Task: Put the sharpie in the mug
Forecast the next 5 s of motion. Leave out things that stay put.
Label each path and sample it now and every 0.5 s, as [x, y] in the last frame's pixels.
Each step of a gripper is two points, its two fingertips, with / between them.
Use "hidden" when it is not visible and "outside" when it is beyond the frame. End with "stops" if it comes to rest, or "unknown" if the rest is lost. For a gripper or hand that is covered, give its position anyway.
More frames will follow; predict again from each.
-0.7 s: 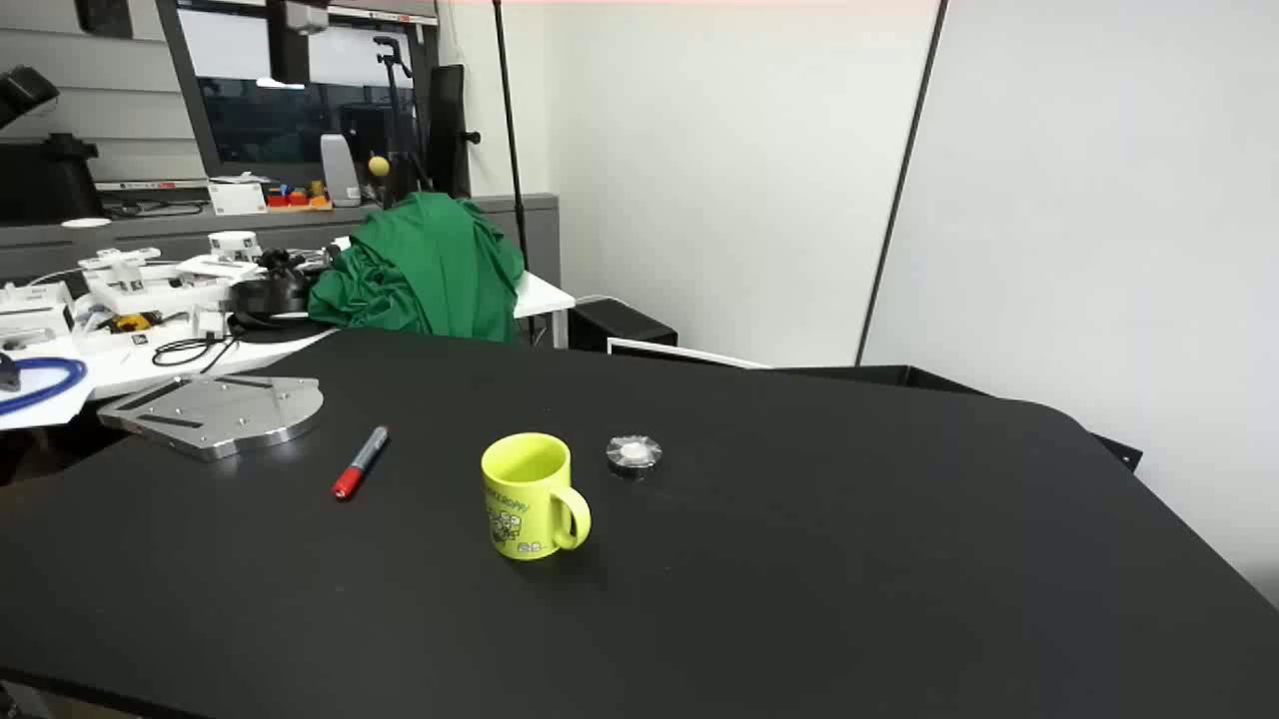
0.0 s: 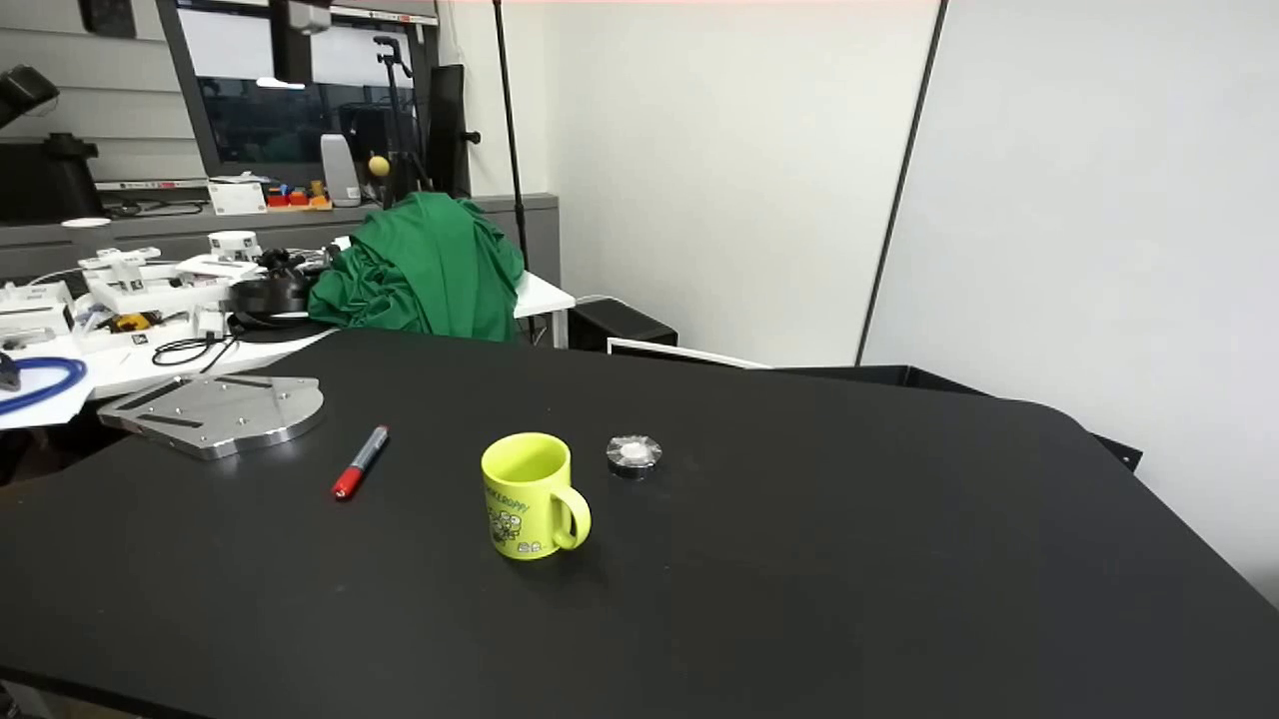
sharpie marker with red cap: [360, 461] [360, 461] [360, 461] [360, 461] [360, 461] [360, 461] [360, 461] [360, 461] [361, 461] [371, 456] [413, 379]
gripper: [293, 75]/[125, 30] [395, 97]/[267, 74] [409, 169]/[307, 159] [379, 270]/[291, 263] [378, 337]/[310, 326] [382, 395]/[321, 381] [391, 419]/[319, 410] [391, 446]/[316, 442] [397, 465]/[346, 464] [383, 465]/[363, 464] [402, 433]/[383, 431]

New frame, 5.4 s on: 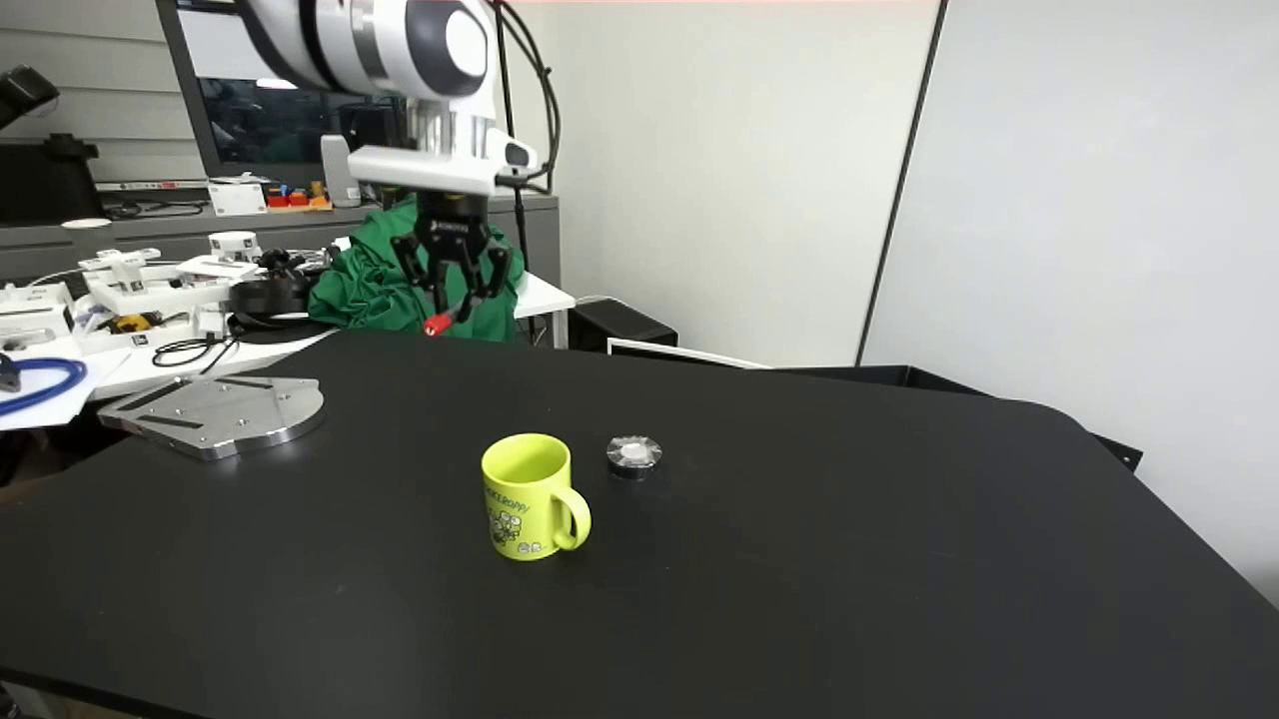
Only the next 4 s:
sharpie marker with red cap: [448, 318] [506, 250] [517, 284] [492, 319] [486, 332] [491, 360] [508, 399] [519, 440] [518, 479]
gripper: [464, 322]/[444, 320] [520, 262]/[500, 257] [528, 298]/[512, 289] [492, 344]/[479, 333] [486, 352]/[475, 341] [490, 380]/[481, 367] [505, 420]/[498, 406] [516, 458]/[509, 442] [517, 363]/[495, 324]

